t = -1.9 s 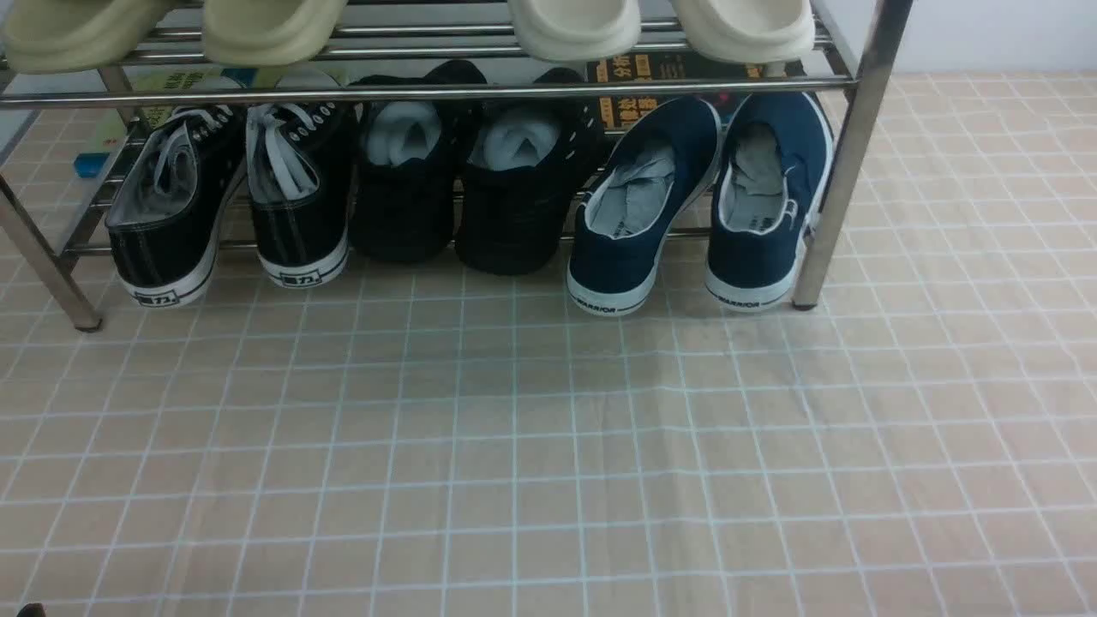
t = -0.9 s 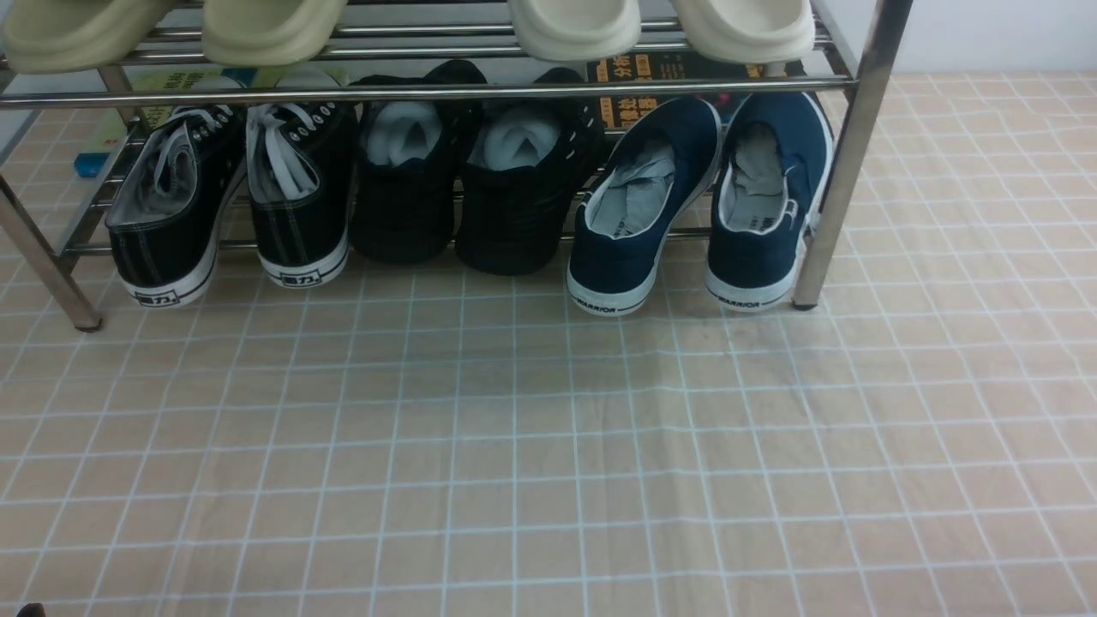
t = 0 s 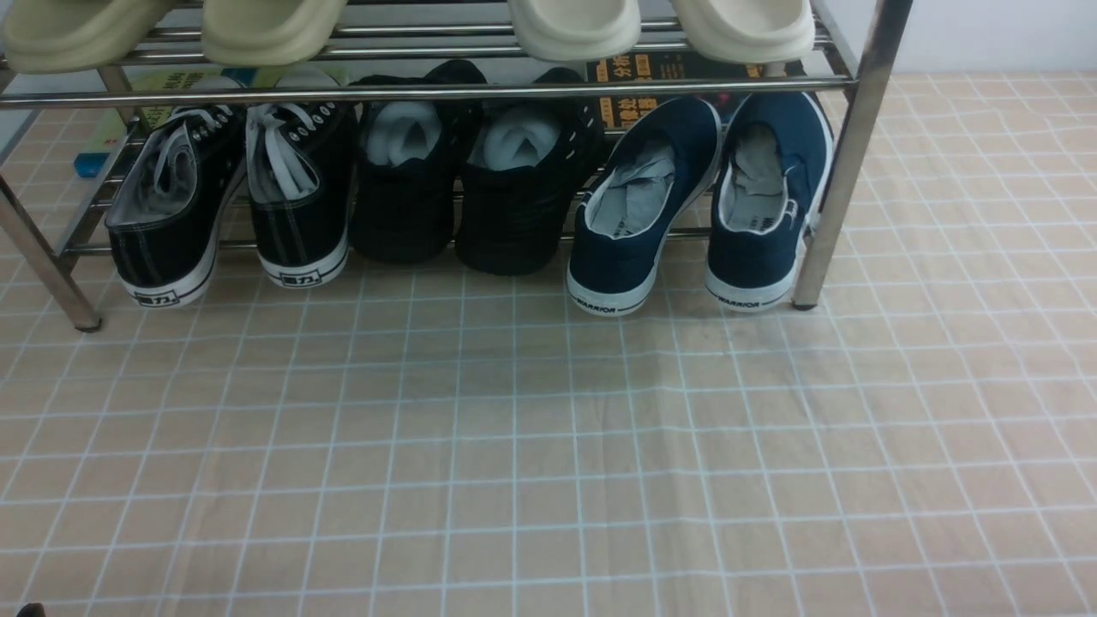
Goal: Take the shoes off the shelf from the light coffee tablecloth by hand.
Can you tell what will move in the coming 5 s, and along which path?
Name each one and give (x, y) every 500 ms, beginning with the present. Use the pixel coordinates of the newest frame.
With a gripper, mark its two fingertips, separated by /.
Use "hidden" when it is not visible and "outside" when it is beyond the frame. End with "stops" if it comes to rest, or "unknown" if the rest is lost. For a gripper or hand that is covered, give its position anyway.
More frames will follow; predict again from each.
navy slip-on shoe: (643, 204) (643, 204) (643, 204) (643, 204) (643, 204) (643, 204) (644, 207) (653, 225) (648, 183) (713, 259) (723, 362)
robot's right gripper: outside outside outside (1038, 386)/(1044, 387) (677, 324)/(699, 320) (580, 226)/(627, 214) (566, 249)/(609, 238) (609, 272)/(614, 270) (599, 205)/(604, 204) (690, 311)/(696, 308) (705, 426)/(710, 423)

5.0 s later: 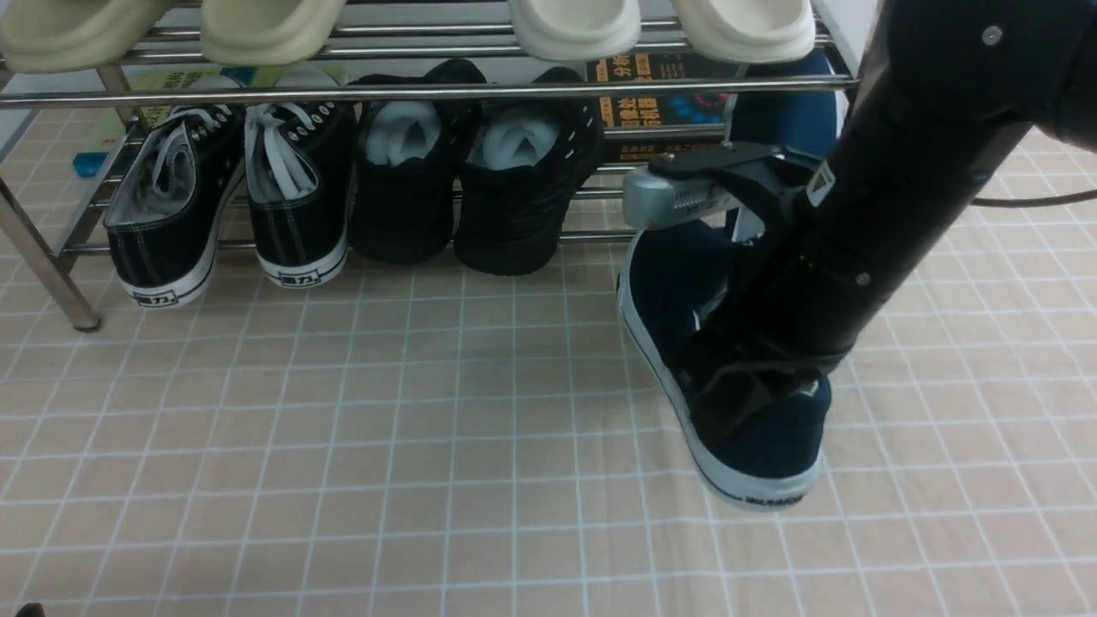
navy slip-on shoe: (723, 362) (620, 405) (629, 384) (627, 382) (618, 394) (609, 406) stops
navy slip-on shoe: (768, 197) (768, 197) (768, 197) (768, 197) (768, 197) (768, 197) (768, 197) (768, 197) (764, 201) (797, 225) (835, 422)
robot's right gripper: (705, 426)/(710, 423) (612, 462)/(616, 458) (590, 446)/(595, 443) (588, 429)/(594, 426) (553, 442)/(585, 430) (581, 318)/(615, 308) (635, 257)/(676, 240) (684, 208)/(746, 196) (690, 244)/(712, 239) (776, 258)/(780, 256) (813, 446)/(817, 445)

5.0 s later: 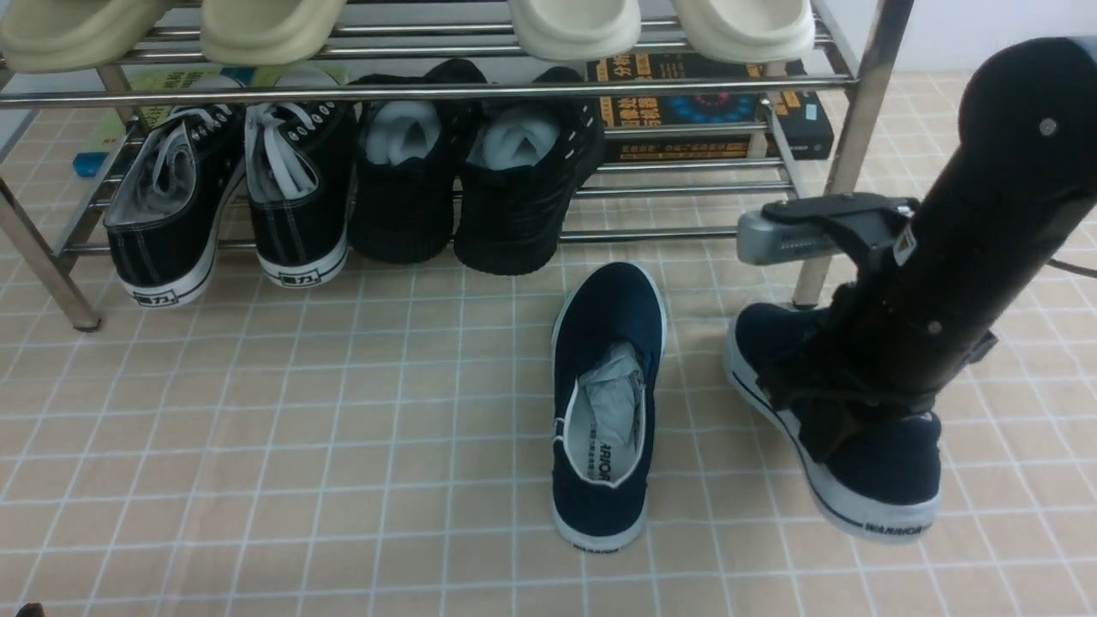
navy slip-on shoe: (835, 422) (792, 395) (755, 385) (733, 405) stops
robot's right gripper: (813, 446)/(817, 445) (766, 392)/(771, 391) (714, 430)/(719, 430) (690, 461)/(721, 461) (725, 406)/(744, 399) (910, 255)/(910, 255) outside outside outside outside outside

